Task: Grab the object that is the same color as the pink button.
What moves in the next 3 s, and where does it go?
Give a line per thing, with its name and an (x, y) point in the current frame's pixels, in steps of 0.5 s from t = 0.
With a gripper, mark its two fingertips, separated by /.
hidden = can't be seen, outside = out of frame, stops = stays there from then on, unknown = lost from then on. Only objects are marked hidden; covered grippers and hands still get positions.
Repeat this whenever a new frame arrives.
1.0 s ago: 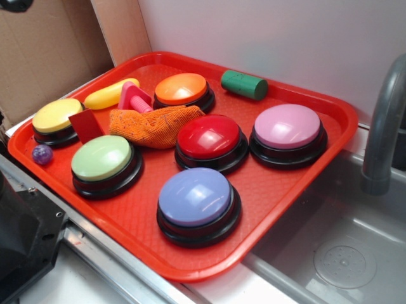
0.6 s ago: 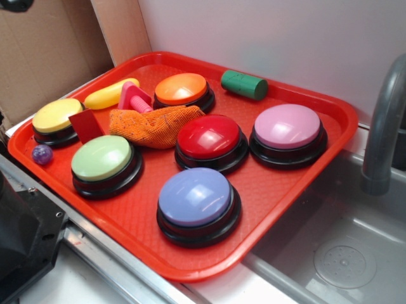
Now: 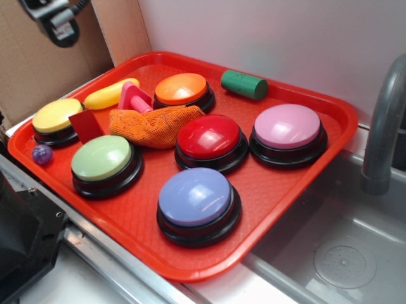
robot's right gripper: (44, 11)/(66, 29) (88, 38)/(111, 53) (120, 59)/(139, 76) (122, 77)/(137, 94) (125, 79)/(137, 95) (126, 82)/(132, 91) (125, 85)/(131, 93)

